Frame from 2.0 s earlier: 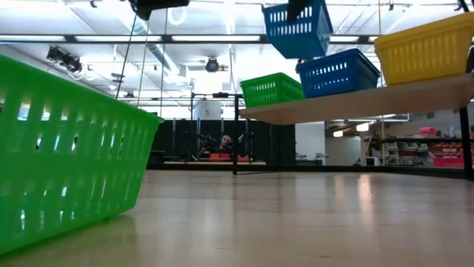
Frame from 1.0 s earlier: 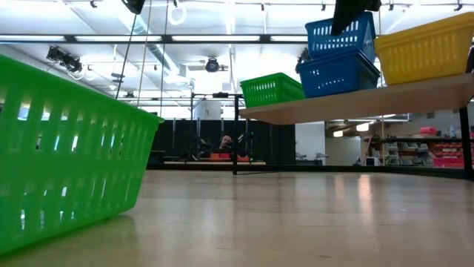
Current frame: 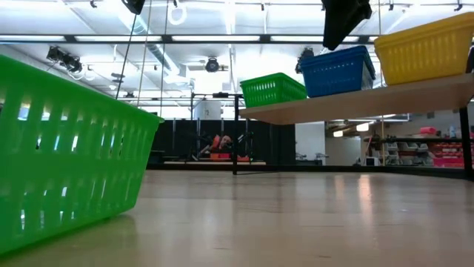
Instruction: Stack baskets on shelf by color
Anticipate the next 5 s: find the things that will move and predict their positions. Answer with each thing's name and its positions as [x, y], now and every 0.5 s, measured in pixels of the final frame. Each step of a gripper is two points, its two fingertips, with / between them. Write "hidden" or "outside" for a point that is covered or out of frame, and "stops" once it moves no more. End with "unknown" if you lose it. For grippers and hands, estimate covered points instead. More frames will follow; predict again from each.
green plastic basket: [65, 154] [65, 154] [65, 154] [65, 154] [65, 154] [65, 145] [72, 149] [121, 115] [180, 70] [239, 26] [261, 38]
robot's left gripper: outside outside outside outside outside outside outside [103, 90]/[103, 90] outside [237, 21]/[237, 21] [250, 50]/[250, 50]
robot's right gripper: [327, 47]/[331, 49] [330, 43]/[335, 48] outside/[356, 1] outside/[446, 7] outside outside outside outside/[460, 55] [424, 42]/[401, 66] [384, 53]/[371, 70] [358, 61]/[352, 76]

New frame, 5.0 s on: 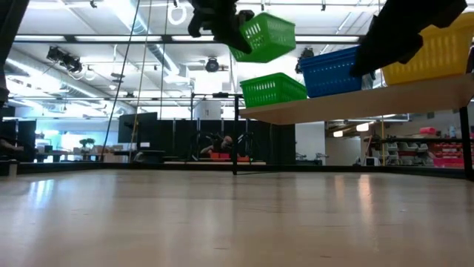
green plastic basket: [261, 38] [264, 39] [264, 42] [268, 53] [273, 64] [276, 73] [275, 75] [273, 83] stops
robot's left gripper: [250, 50]/[250, 50] [248, 54]/[247, 54] [248, 56]/[248, 56] [248, 58]/[248, 58] [258, 71]/[258, 71] [259, 84]/[257, 85] [260, 68]/[256, 71] [256, 62]/[251, 64] [252, 43]/[250, 44] outside outside
robot's right gripper: [358, 61]/[352, 76] [353, 56]/[352, 75] [354, 52]/[355, 73] [353, 49]/[353, 71] [352, 47]/[351, 68] [361, 44]/[356, 66] [362, 43]/[356, 64] [360, 43]/[355, 64] [356, 18]/[349, 42] outside outside

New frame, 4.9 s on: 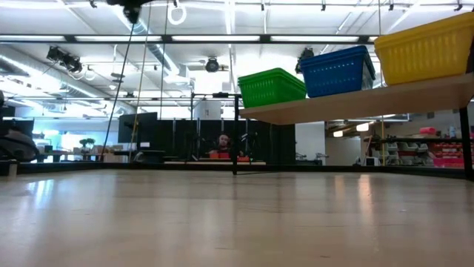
blue plastic basket: [337, 70] [337, 70] [337, 70] [336, 70] [329, 72] [325, 73] stops
blue plastic basket: [338, 75] [338, 75] [338, 75] [336, 75] [330, 77] [326, 79] stops
stack of yellow baskets: [428, 51] [428, 51] [428, 51] [420, 53] [410, 57] [405, 59] stops
robot's left gripper: outside outside [116, 18]/[116, 17] [121, 39]/[121, 39] [122, 59]/[122, 59] [121, 61]/[120, 59] [127, 45]/[126, 45] [126, 52]/[126, 52] [121, 49]/[118, 47] stops

